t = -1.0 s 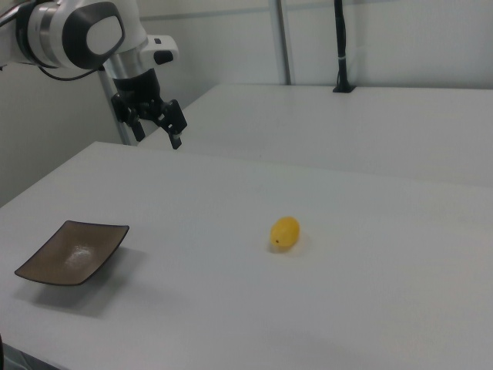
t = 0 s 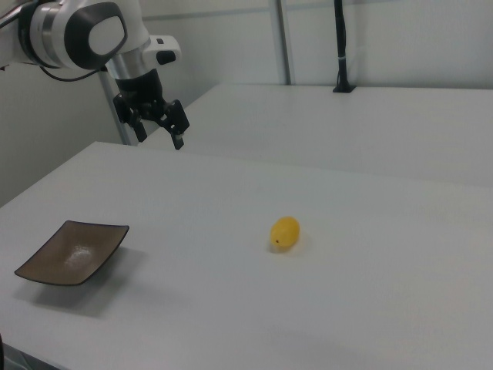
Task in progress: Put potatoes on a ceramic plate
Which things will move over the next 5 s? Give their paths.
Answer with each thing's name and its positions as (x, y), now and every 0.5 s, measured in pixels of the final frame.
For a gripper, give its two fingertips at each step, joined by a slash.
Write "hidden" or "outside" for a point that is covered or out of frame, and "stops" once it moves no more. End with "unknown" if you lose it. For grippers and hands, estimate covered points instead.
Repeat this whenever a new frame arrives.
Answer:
yellow potato: (285, 233) (285, 233) (285, 233) (285, 233) (285, 233) (285, 233) (285, 233) (285, 233) (279, 224) (261, 194) (221, 181)
gripper: (179, 147)/(146, 141) (182, 150)/(148, 144) (217, 142)/(183, 137) (263, 156)/(231, 152) (286, 187)/(254, 182) (293, 209)/(261, 205) (300, 223)/(269, 221) (301, 236)/(270, 234) (298, 238)/(277, 237) (289, 214)/(268, 213) (234, 168)/(210, 166)

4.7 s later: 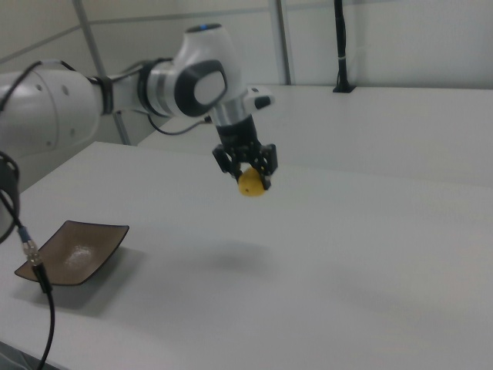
yellow potato: (253, 181) (196, 180) (139, 180) (83, 180) (79, 211) (75, 236) (74, 244) (72, 252) (72, 256) stops
gripper: (271, 191)/(248, 190) (204, 162)/(179, 160) (153, 177)/(128, 175) (96, 187)/(74, 184) (80, 210)/(60, 207) (85, 248)/(66, 245) (84, 260)/(63, 256) (98, 225)/(71, 219) (128, 167)/(103, 159) (161, 152)/(135, 143) (184, 152)/(149, 144)

